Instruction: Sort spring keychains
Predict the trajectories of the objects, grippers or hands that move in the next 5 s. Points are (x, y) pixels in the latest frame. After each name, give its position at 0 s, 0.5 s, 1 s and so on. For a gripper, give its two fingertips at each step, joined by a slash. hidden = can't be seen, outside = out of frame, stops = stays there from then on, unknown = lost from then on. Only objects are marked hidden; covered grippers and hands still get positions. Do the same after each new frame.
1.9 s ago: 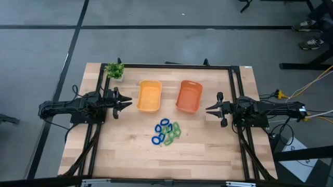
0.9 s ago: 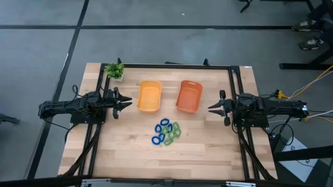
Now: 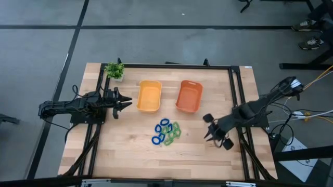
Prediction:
robot's right gripper: (206, 141)/(204, 138) (193, 155)/(192, 153) (190, 152)/(188, 150) (183, 140)/(181, 135) (176, 132)/(175, 128) (178, 129)/(177, 125) (178, 129)/(178, 128) (178, 129)/(177, 128) (175, 130)/(175, 129) (174, 130)/(174, 129) (170, 132)/(170, 130)

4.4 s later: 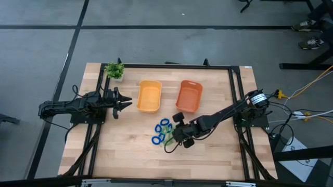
green spring keychain: (174, 129) hidden (170, 125) (170, 113) hidden hidden hidden hidden hidden hidden hidden
robot's right gripper: (175, 130)/(174, 129) (171, 132)/(170, 131) (170, 127)/(170, 126) (171, 114)/(171, 113) (173, 95)/(173, 94) (187, 88)/(187, 87) (190, 86)/(190, 84) (195, 86)/(195, 84) (201, 85)/(202, 84) (197, 91)/(197, 90) (193, 93)/(194, 91)

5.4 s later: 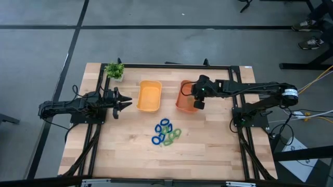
green spring keychain: (177, 133) (177, 133) (177, 133) (177, 133) (177, 133) (177, 133) (177, 133) (177, 133) (180, 132) (183, 131) (184, 130)
green spring keychain: (172, 135) (172, 135) (172, 135) (172, 135) (172, 135) (172, 135) (172, 135) (172, 135) (176, 134) (182, 132) (184, 131)
robot's right gripper: (192, 94)/(193, 90) (188, 103)/(188, 98) (185, 116)/(183, 111) (189, 134)/(186, 129) (190, 143)/(187, 138) (183, 144)/(180, 139) (181, 138)/(178, 134) (179, 135)/(176, 131) (178, 133)/(178, 133) (185, 133)/(185, 133) (186, 127)/(186, 127)

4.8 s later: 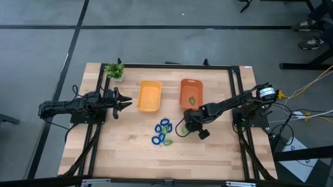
green spring keychain: (185, 130) (182, 130) (180, 130) (177, 130) (173, 118) (169, 106) (175, 92) hidden hidden hidden hidden
green spring keychain: (185, 131) (182, 132) (178, 134) (174, 135) stops
robot's right gripper: (190, 130)/(190, 129) (184, 130)/(184, 130) (181, 129)/(181, 129) (177, 134)/(176, 134) (172, 127)/(172, 126) (169, 109)/(169, 108) (175, 97)/(175, 96) (182, 85)/(182, 85) (187, 84)/(187, 83) (192, 90)/(192, 89) (191, 95)/(192, 94)

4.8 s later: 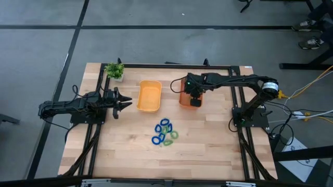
robot's right gripper: (191, 94)/(191, 93) (190, 96)/(190, 96) (190, 96)/(190, 95) (193, 95)/(193, 91) (190, 93)/(191, 90) (184, 108)/(184, 104) (181, 122)/(179, 119) (179, 133)/(177, 129) (178, 137)/(176, 133) (179, 139)/(177, 136) (175, 142)/(173, 138)

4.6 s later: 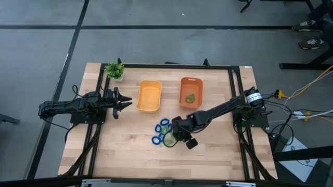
green spring keychain: (174, 135) (174, 135) (174, 135) (174, 135) (172, 135) (168, 135) (165, 132) (163, 128) (168, 102) (179, 90) hidden
robot's right gripper: (179, 140)/(177, 136) (175, 142)/(173, 138) (176, 140)/(175, 139) (176, 140)/(176, 140) (175, 140)/(175, 140) (170, 137)/(170, 137) (167, 135)/(167, 134) (164, 126)/(164, 126) (169, 105)/(168, 104) (182, 90)/(182, 89) (189, 87)/(189, 87)

